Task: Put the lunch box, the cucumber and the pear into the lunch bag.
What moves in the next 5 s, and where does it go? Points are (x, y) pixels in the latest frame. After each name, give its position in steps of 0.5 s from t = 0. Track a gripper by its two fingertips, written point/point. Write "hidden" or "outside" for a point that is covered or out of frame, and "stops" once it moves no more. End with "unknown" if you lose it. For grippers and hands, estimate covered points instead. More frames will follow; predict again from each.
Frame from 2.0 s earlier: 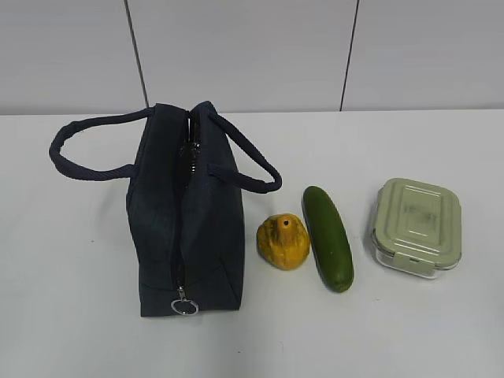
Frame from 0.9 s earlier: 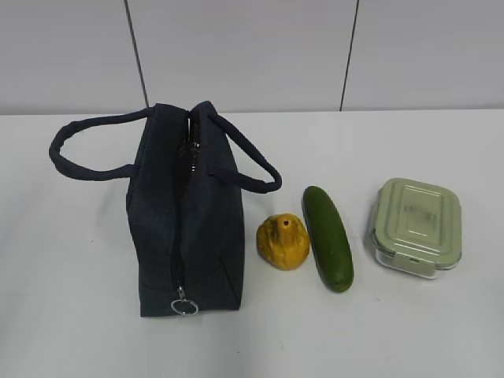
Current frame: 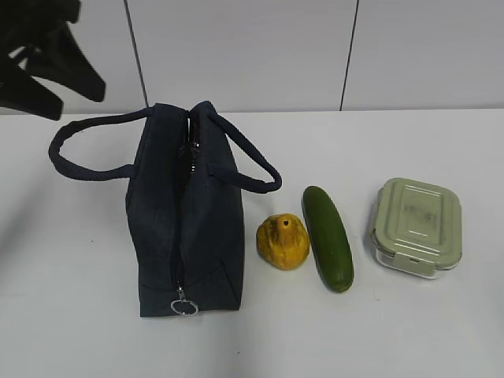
robot's left gripper: (63, 110)/(98, 95) (128, 145)/(159, 134) (149, 154)/(154, 153) stops
robot's right gripper: outside outside outside outside outside outside outside (470, 239)/outside (458, 217)/(488, 234) (444, 219)/(467, 241) (431, 211)/(455, 239)

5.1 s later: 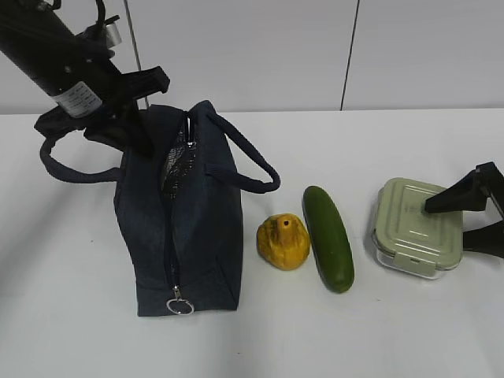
navy lunch bag: (181, 210) (181, 210) (181, 210) (195, 203) (208, 190) (210, 187) (207, 178) (211, 161) (228, 146) (229, 165) (212, 186)
green-lidded lunch box: (417, 228) (413, 227) (401, 201) (368, 133) (303, 62) (263, 83) (268, 119) (268, 132) (257, 114) (256, 127) (241, 148)
robot's left gripper: (151, 154)/(152, 154) (151, 154)/(151, 154) (151, 154)/(151, 154) (180, 141)/(180, 141) (197, 125)/(197, 125) (199, 122)/(200, 122) (202, 120)/(202, 120) (231, 86)/(231, 86) (245, 65)/(245, 65) (261, 110)/(261, 110) (225, 119)/(225, 119)
robot's right gripper: (428, 211)/(451, 241) (421, 219)/(438, 245) (418, 201)/(427, 221) (395, 134)/(401, 156) (326, 35)/(331, 66) (284, 69)/(294, 97) (301, 121)/(318, 141) (281, 131)/(300, 149) (263, 94)/(281, 114) (268, 121)/(287, 137) (258, 131)/(276, 148)

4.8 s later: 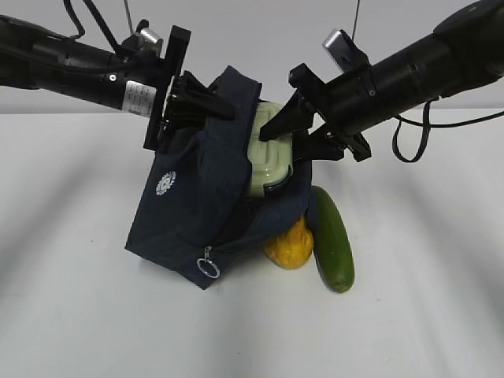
navy lunch bag: (218, 183) (203, 190) (193, 193) (184, 196) (182, 195) (178, 191) (174, 191) (170, 192) stops
green-lidded lunch box: (250, 148) (226, 148) hidden hidden hidden (191, 203) (187, 202) (183, 202) stops
green cucumber: (328, 239) (328, 239) (330, 239) (332, 239) (336, 239) (348, 239) (346, 239) (343, 239) (341, 237) (328, 220) (266, 180)
robot's left gripper: (238, 119)/(238, 119) (220, 126)/(220, 126) (217, 131)/(217, 131) (217, 131)/(217, 131) (218, 130)/(218, 129) (188, 124)/(188, 124) (157, 147)/(157, 147) (152, 142)/(152, 142) stops
robot's right gripper: (263, 137)/(281, 154) (238, 137)/(256, 153) (203, 172)/(222, 187) (195, 174)/(213, 189) (189, 170)/(213, 191) (214, 151)/(243, 163) (296, 159)/(331, 158) (321, 216)/(357, 213) (320, 242)/(354, 239) (327, 221)/(354, 217) (242, 106)/(267, 113)

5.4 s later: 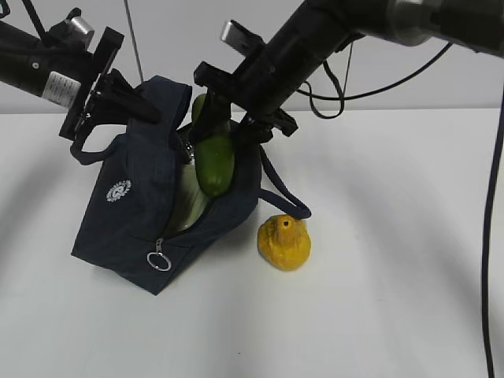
green cucumber: (212, 146) (190, 154) hidden hidden hidden hidden hidden hidden hidden hidden hidden
yellow pear: (283, 242) (283, 242) (283, 242) (283, 242) (283, 242) (283, 242) (283, 242) (280, 241) (273, 241) (267, 241) (266, 241)
robot's right gripper: (197, 141)/(221, 151) (165, 133)/(203, 159) (234, 114)/(270, 121) (294, 208)/(331, 206) (291, 314)/(324, 300) (295, 281)/(328, 266) (270, 256)/(304, 237) (259, 250)/(295, 227) (257, 251)/(284, 234) (260, 244)/(282, 229) (271, 299)/(292, 269)

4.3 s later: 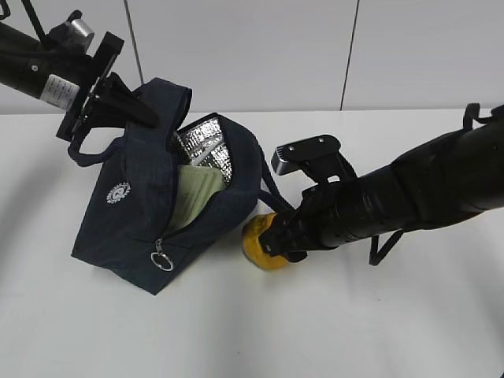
yellow pear: (268, 241) (266, 241) (265, 242) (265, 242) (264, 241) (263, 240) (256, 232) (251, 229) (253, 230) (263, 231) (292, 211)
robot's right gripper: (260, 248)/(282, 235) (263, 276)/(285, 249) (268, 295)/(289, 264) (256, 273)/(278, 245) (260, 279)/(280, 248) (250, 259)/(268, 229) (243, 241)/(262, 213) (238, 234)/(258, 206) (236, 235)/(255, 208) (248, 220)/(260, 205) (288, 231)/(303, 215)

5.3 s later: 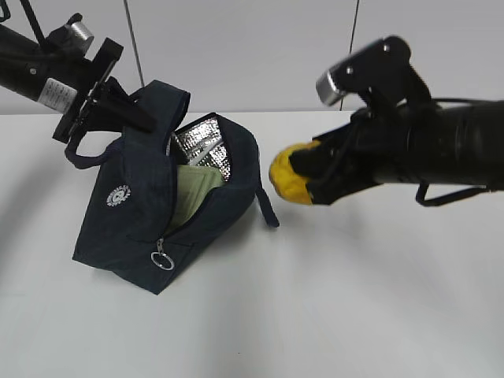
navy lunch bag: (166, 191) (167, 191) (167, 191) (168, 191) (168, 191) (169, 191) (165, 193) (199, 190) (240, 187) (279, 183) (278, 161)
green-lidded lunch box: (180, 201) (180, 201) (180, 201) (180, 201) (180, 202) (180, 202) (177, 204) (207, 207) (244, 210) (280, 213) hidden
yellow pear: (297, 173) (236, 155) (203, 148) (211, 157) (219, 166) (219, 172) (215, 177) (234, 174) (258, 170) (281, 166) (280, 154)
robot's left gripper: (153, 131)/(153, 131) (155, 127)/(155, 127) (155, 127)/(156, 127) (156, 127)/(156, 127) (156, 126)/(156, 126) (156, 126)/(156, 126) (156, 126)/(156, 126) (195, 130)/(195, 130) (258, 122)/(258, 122) (245, 117)/(245, 117) (245, 110)/(245, 110)
robot's right gripper: (290, 164)/(308, 148) (218, 110)/(235, 100) (177, 123)/(210, 113) (236, 99)/(272, 96) (243, 130)/(276, 134) (231, 148)/(255, 154) (236, 157)/(238, 158) (240, 101)/(241, 101) (297, 98)/(298, 98) (301, 112)/(302, 112) (298, 94)/(298, 94)

